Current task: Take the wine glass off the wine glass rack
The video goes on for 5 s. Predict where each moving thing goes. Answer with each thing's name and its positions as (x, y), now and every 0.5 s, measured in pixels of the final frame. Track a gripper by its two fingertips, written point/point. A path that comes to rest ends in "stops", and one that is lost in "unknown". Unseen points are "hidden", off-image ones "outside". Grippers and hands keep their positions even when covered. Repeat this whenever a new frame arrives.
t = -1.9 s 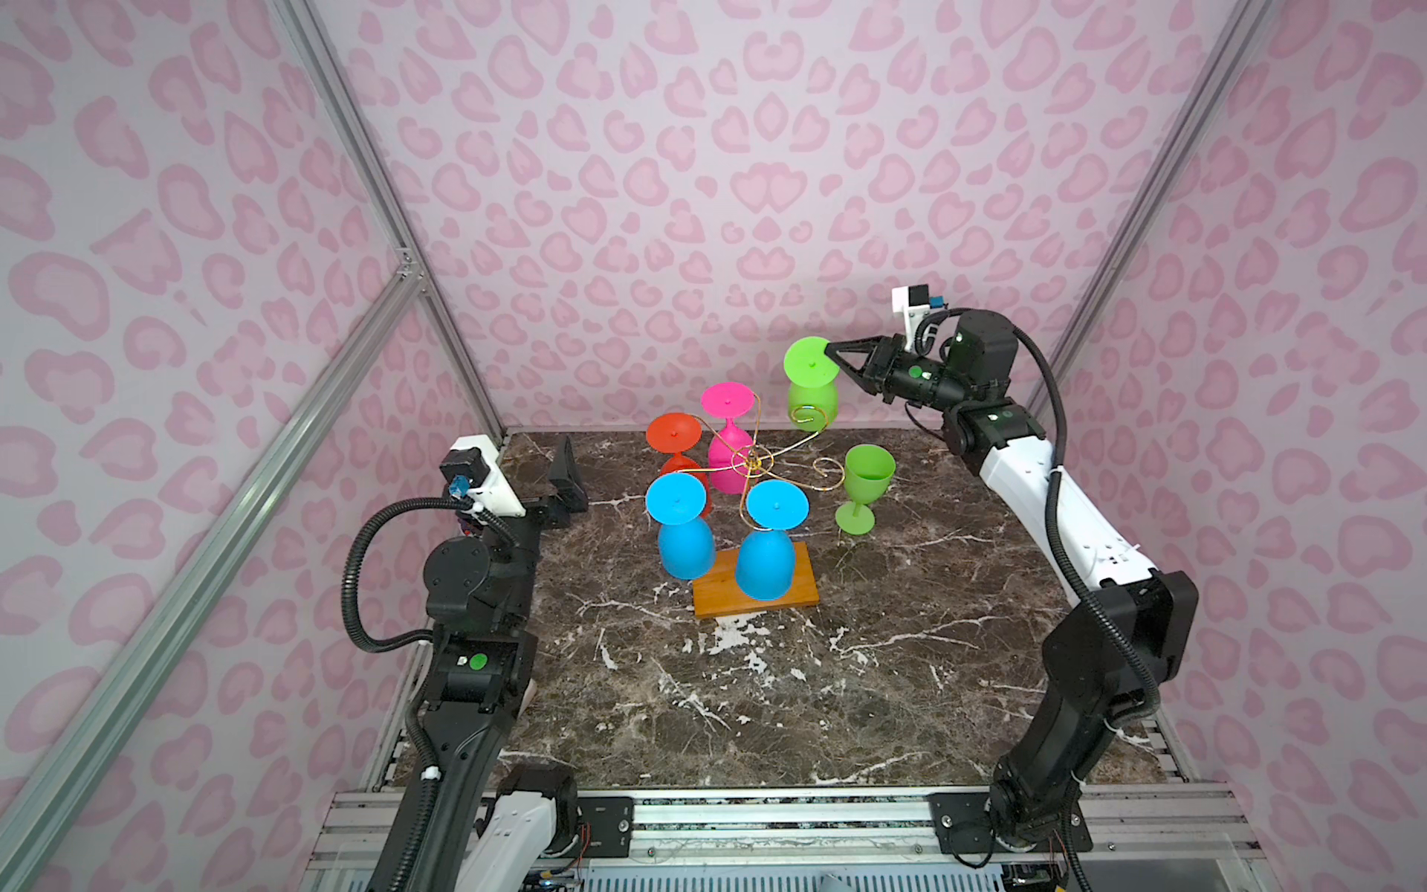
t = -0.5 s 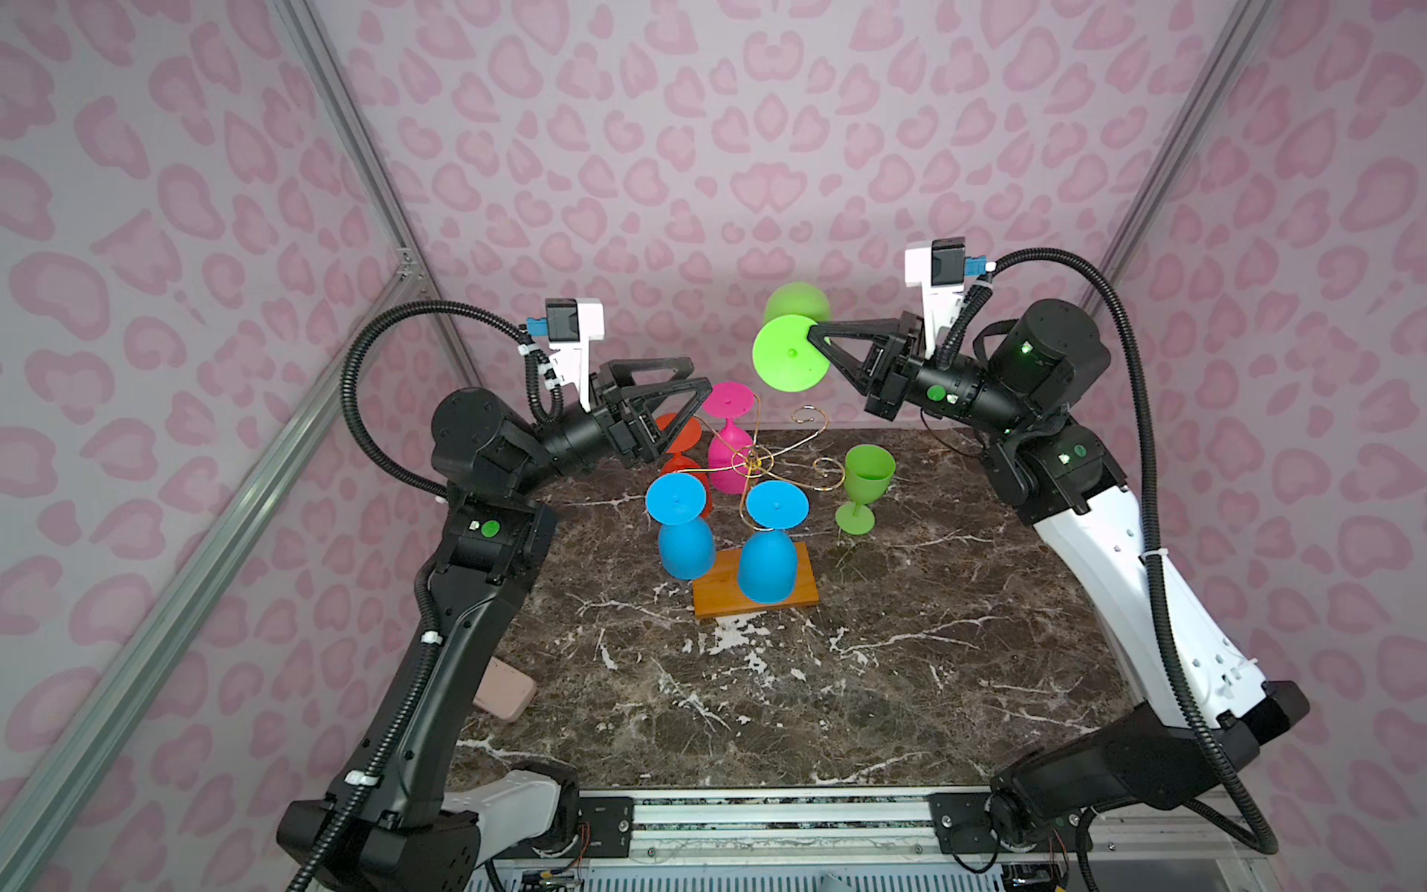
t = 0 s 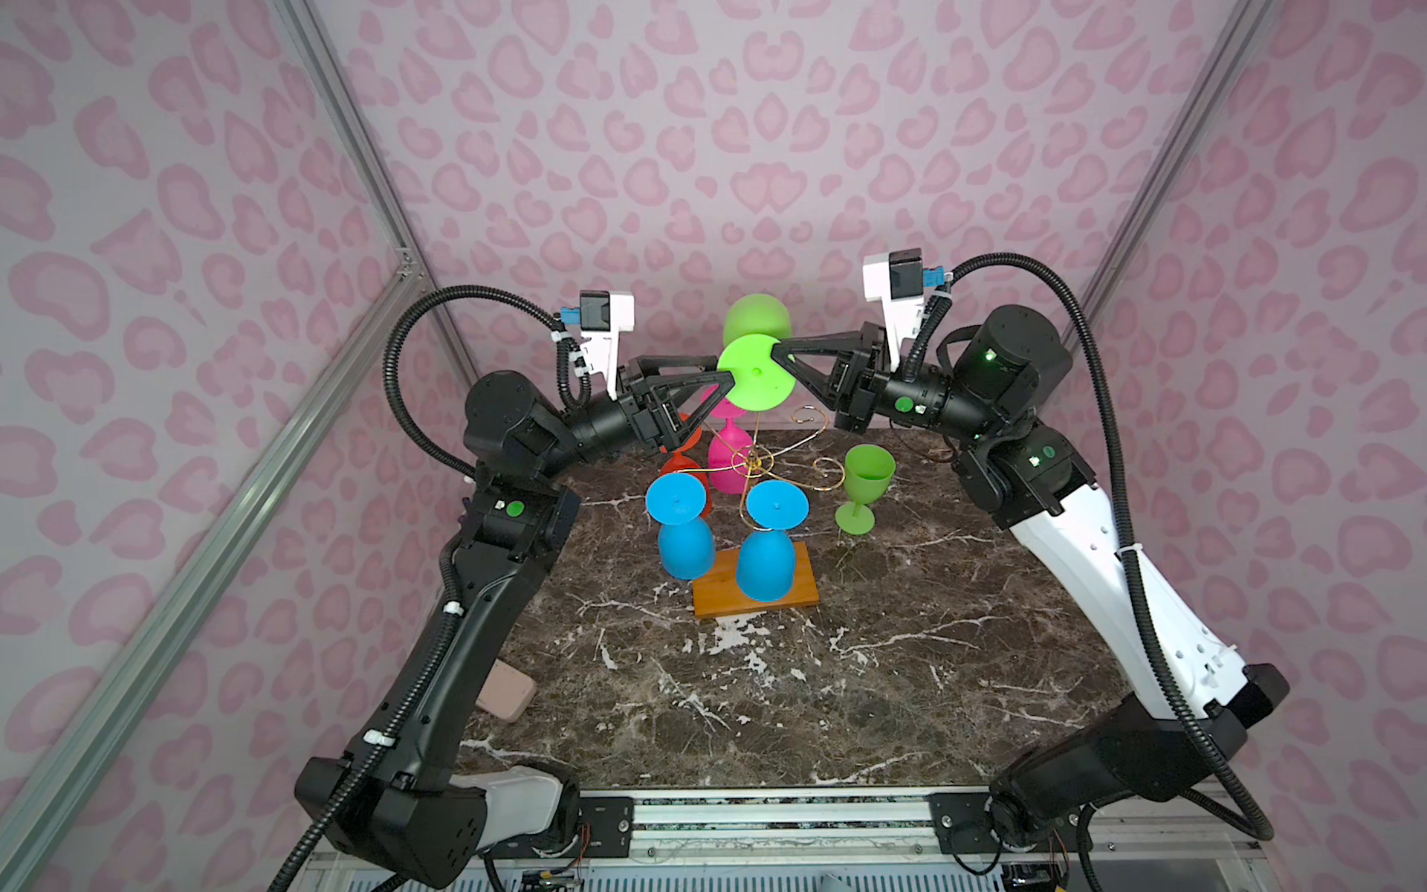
green wine glass: (756, 343) (751, 339) (742, 337) (742, 328) (727, 312) (729, 317) (729, 319) (740, 310) (805, 314) (798, 372) (771, 397)
robot's left gripper: (717, 362)/(730, 378) (736, 362)/(743, 371) (744, 365)/(745, 366) (734, 330)/(734, 330) (709, 298)/(708, 296) (706, 296)/(705, 294) (703, 299)/(702, 297) (706, 309)/(694, 283) (674, 306)/(693, 305) (701, 315)/(738, 357) (720, 332)/(742, 363)
robot's right gripper: (776, 348)/(776, 347) (766, 346)/(767, 344) (763, 341)/(764, 339) (802, 366)/(826, 333) (774, 397)/(824, 343) (731, 371)/(782, 310) (705, 351)/(753, 298) (718, 346)/(760, 306) (785, 356)/(828, 326) (782, 407)/(821, 377) (758, 432)/(794, 401)

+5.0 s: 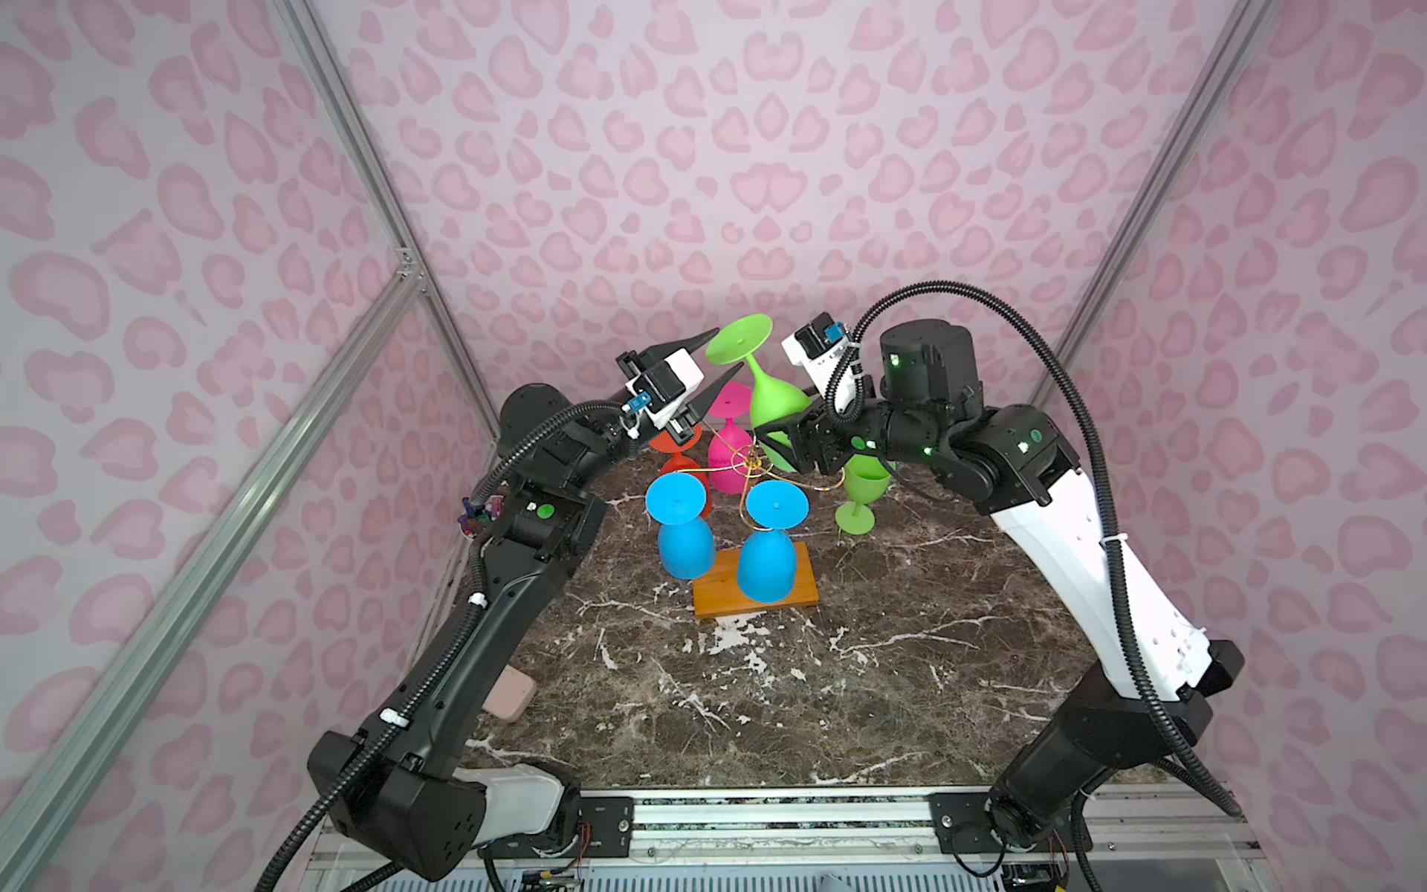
green wine glass: (771, 397) (765, 397) (762, 383) (757, 372) (750, 363) (747, 359) (756, 355) (895, 316) (916, 374) (925, 411) (921, 438)
robot's left gripper: (720, 332)/(742, 363) (722, 344)/(724, 348) (711, 336)/(714, 339) (667, 321)/(670, 323) (670, 323)/(672, 325) (672, 324)/(675, 325) (654, 313)/(687, 330) (596, 319)/(661, 344) (528, 370)/(612, 384) (490, 422)/(575, 424) (480, 428)/(566, 428)
robot's right gripper: (758, 432)/(794, 401) (756, 434)/(791, 403) (785, 441)/(833, 395) (877, 404)/(916, 377) (833, 376)/(855, 361) (798, 360)/(808, 354) (809, 351)/(810, 350) (949, 316)/(951, 316) (954, 373)/(957, 373) (954, 406)/(956, 406) (949, 437)/(951, 437)

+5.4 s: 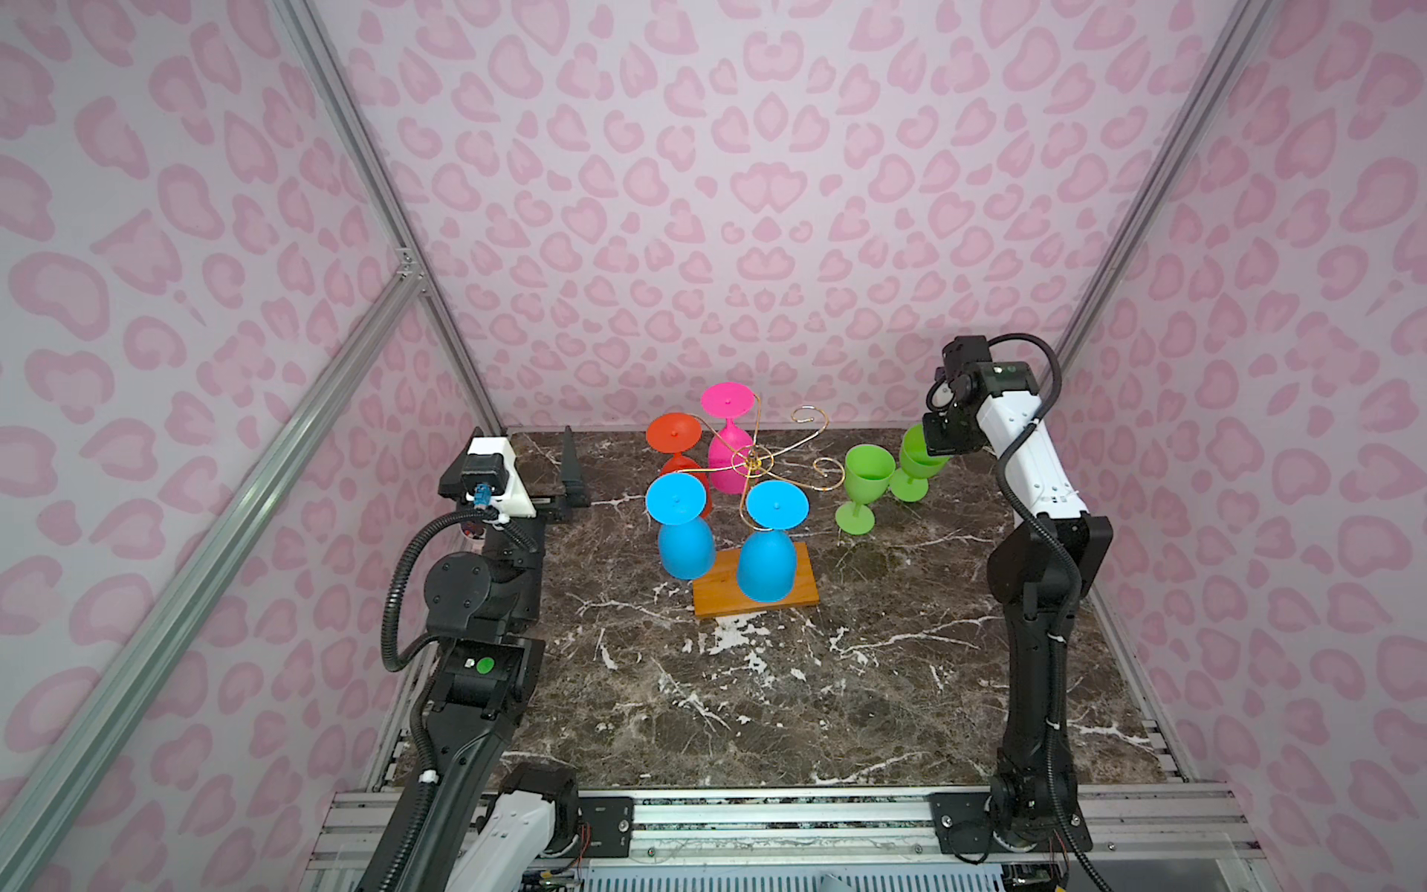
robot's right gripper: (945, 449)/(947, 449) (939, 454)/(948, 453) (938, 440)/(958, 439) (940, 402)/(966, 407) (943, 431)/(970, 441) (859, 516)/(869, 519) (819, 520)/(826, 524) (805, 507)/(811, 511) (793, 507)/(798, 510) (794, 501)/(795, 502) (791, 500)/(792, 501)

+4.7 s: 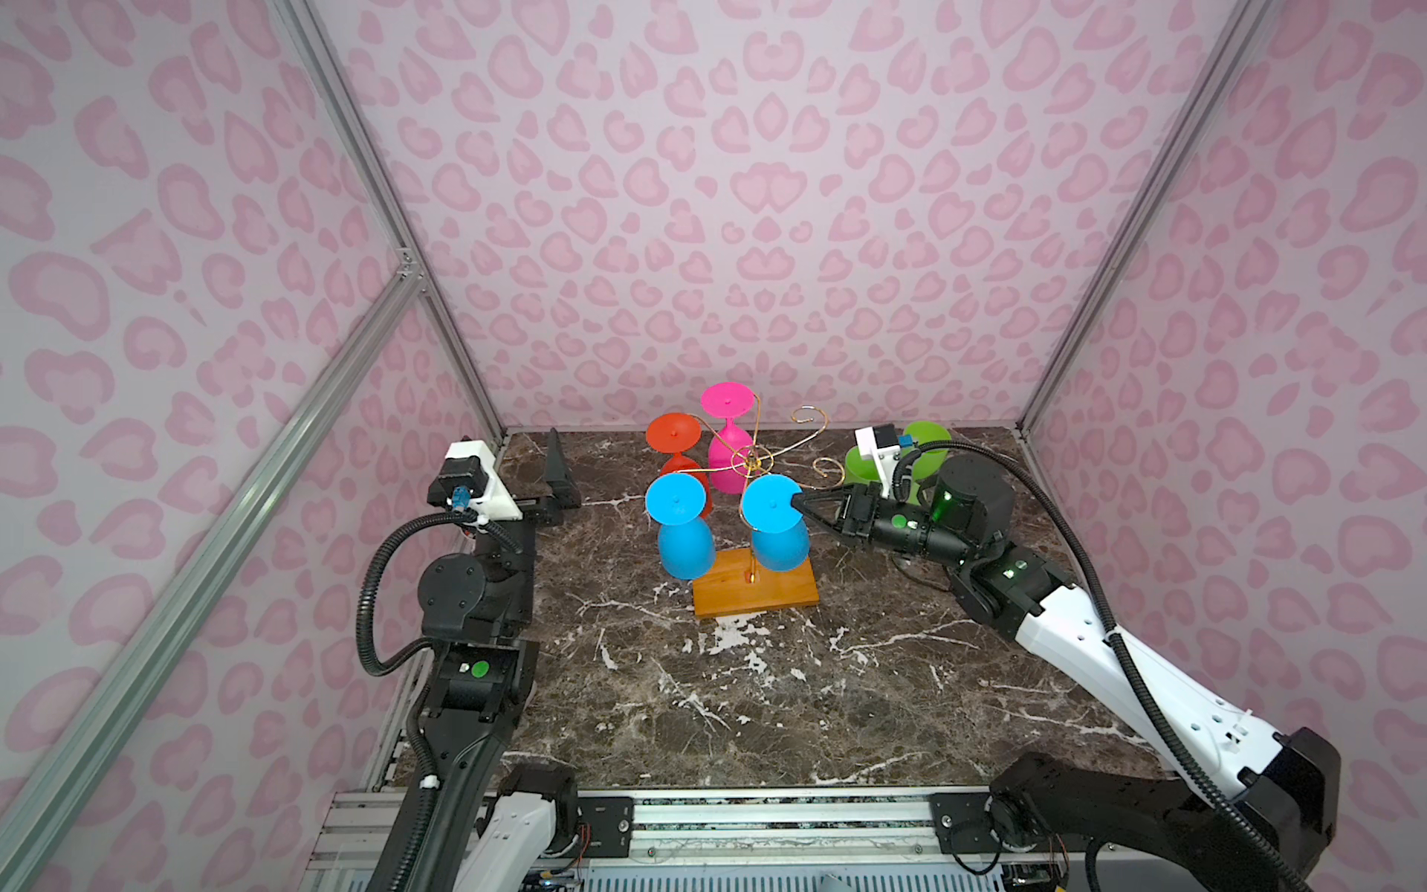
blue wine glass: (778, 526) (774, 529) (776, 526) (764, 533) (752, 533) (748, 530) (753, 528) (760, 533) (766, 531) (760, 535) (754, 533)

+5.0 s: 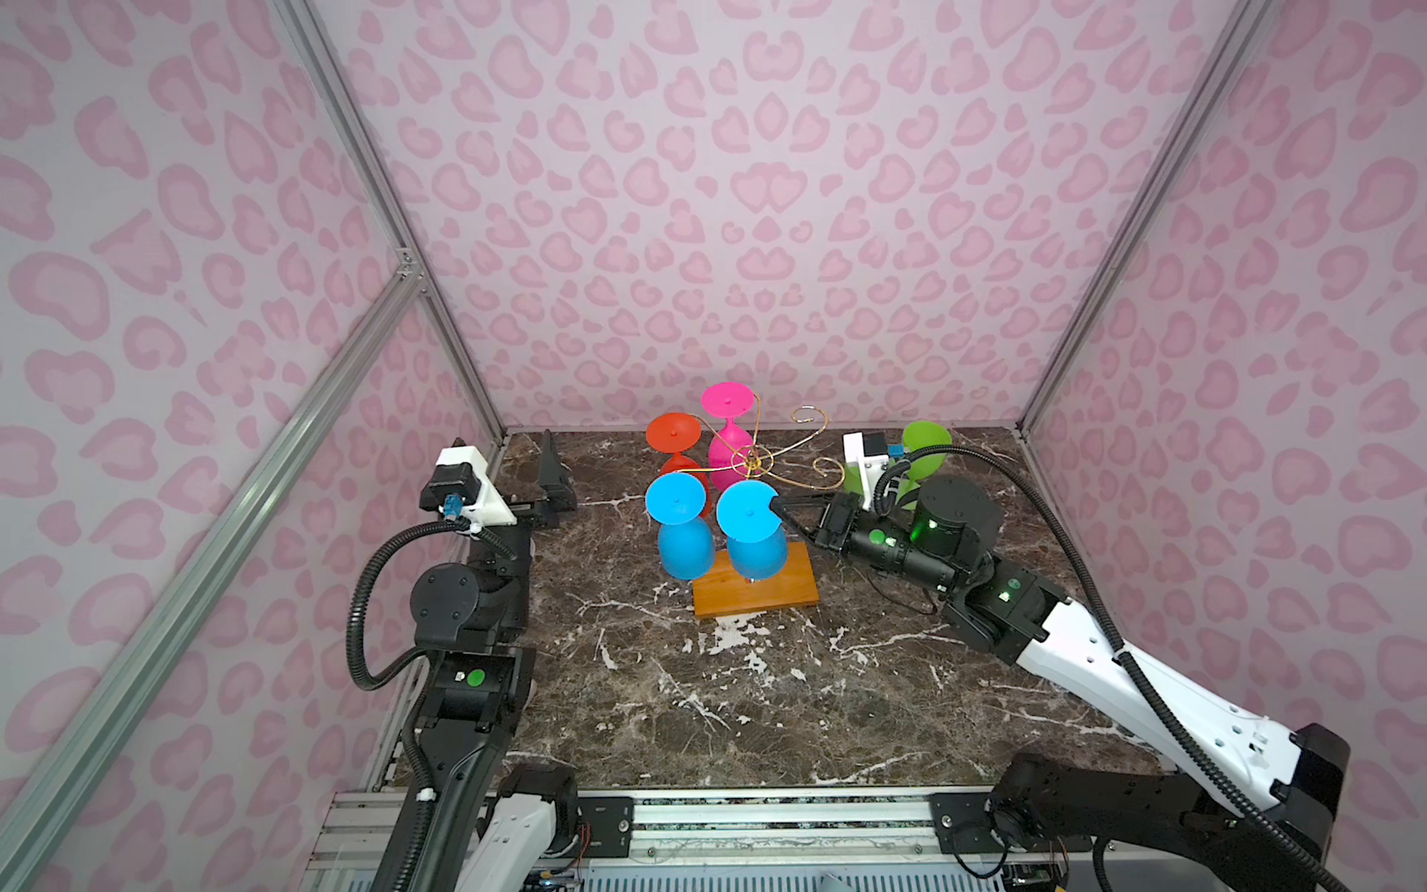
robot's left gripper: (464, 439)/(547, 432) (462, 440)/(546, 432) (462, 440)/(545, 432) (461, 440)/(545, 433) (461, 440)/(545, 433) (460, 440)/(544, 433) (460, 440)/(544, 433) (459, 440)/(544, 433) (459, 440)/(544, 433) (488, 433)/(566, 429) (500, 435)/(575, 432)

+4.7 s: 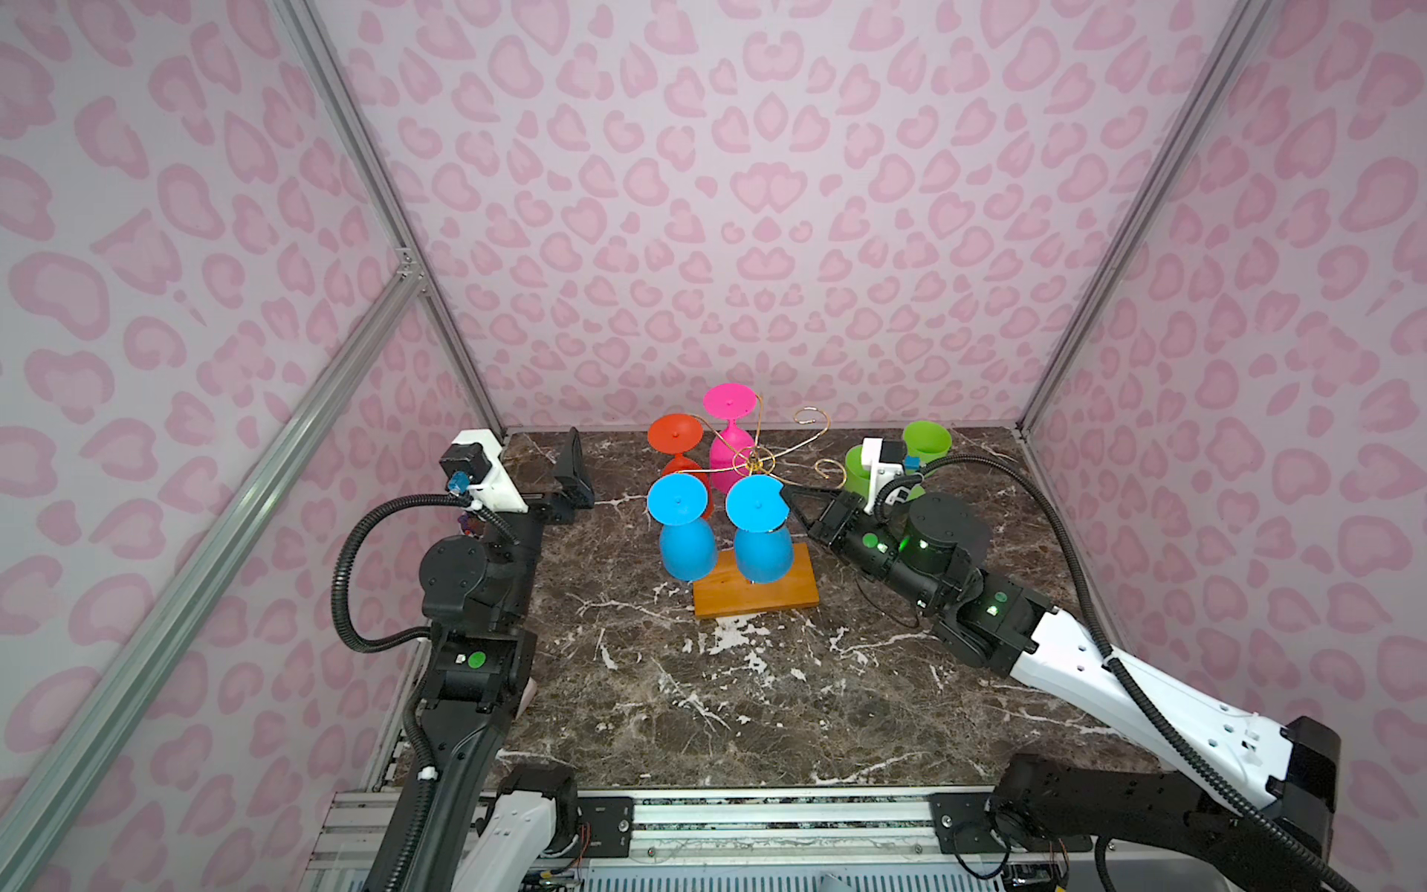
blue wine glass: (760, 533) (773, 529) (780, 526) (782, 525) (790, 523) (802, 521) (812, 520) (862, 526) (935, 505) (947, 405) (867, 351)
robot's left gripper: (498, 434)/(573, 430) (501, 435)/(575, 432) (501, 435)/(575, 432) (500, 435)/(575, 432) (500, 435)/(574, 432) (500, 435)/(574, 432) (500, 435)/(574, 432) (499, 434)/(574, 431) (500, 413)/(572, 410) (612, 353)/(643, 368) (713, 361)/(722, 374)
robot's right gripper: (785, 488)/(786, 489) (796, 485)/(797, 486) (808, 483)/(809, 484) (802, 480)/(803, 481) (821, 482)/(821, 483) (841, 483)/(841, 484) (861, 484)/(861, 486) (889, 497)/(889, 498) (994, 485)/(994, 487) (965, 370)/(966, 371) (873, 334)/(875, 333)

